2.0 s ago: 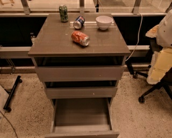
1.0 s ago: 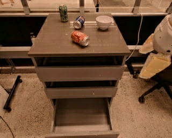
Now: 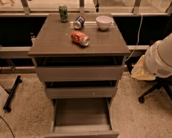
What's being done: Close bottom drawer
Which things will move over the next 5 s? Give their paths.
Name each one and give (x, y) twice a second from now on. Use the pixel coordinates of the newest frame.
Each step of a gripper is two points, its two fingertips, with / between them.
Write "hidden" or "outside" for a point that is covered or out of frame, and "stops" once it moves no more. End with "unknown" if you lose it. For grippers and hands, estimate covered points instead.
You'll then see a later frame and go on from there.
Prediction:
robot gripper with yellow fingers: (132, 72)/(132, 76) (125, 80)/(124, 85) (118, 88)/(117, 94) (113, 95)/(112, 100) (110, 98)/(109, 102) (108, 101)/(107, 105) (106, 103)/(105, 107) (105, 104)/(104, 108) (104, 106)/(103, 110) (103, 109)/(102, 112) (101, 112)/(101, 115)

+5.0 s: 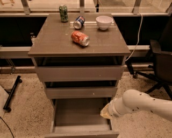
robot gripper with yellow fingers: (101, 112)/(101, 115) (101, 115)/(101, 118) (101, 117)/(101, 120) (100, 119)/(100, 121) (98, 121)/(98, 124) (97, 125)/(96, 128) (98, 130)/(97, 133) (100, 133)/(99, 135) (100, 134)/(100, 136) stops

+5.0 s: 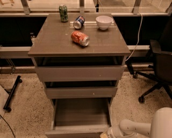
grey drawer: (82, 115) (82, 115) (82, 111) (82, 108) (82, 106) (82, 106) (82, 105) (82, 102) (82, 100) (82, 97) (82, 96)
robot gripper with yellow fingers: (101, 134)/(100, 137) (100, 134)/(100, 137) (99, 131)/(99, 133) (98, 125)/(97, 127) (97, 121)/(96, 123) (97, 121)/(96, 123) (96, 121)/(95, 123) (96, 117)/(95, 119) (95, 113)/(94, 116) (95, 110)/(94, 112) (94, 107)/(92, 111)

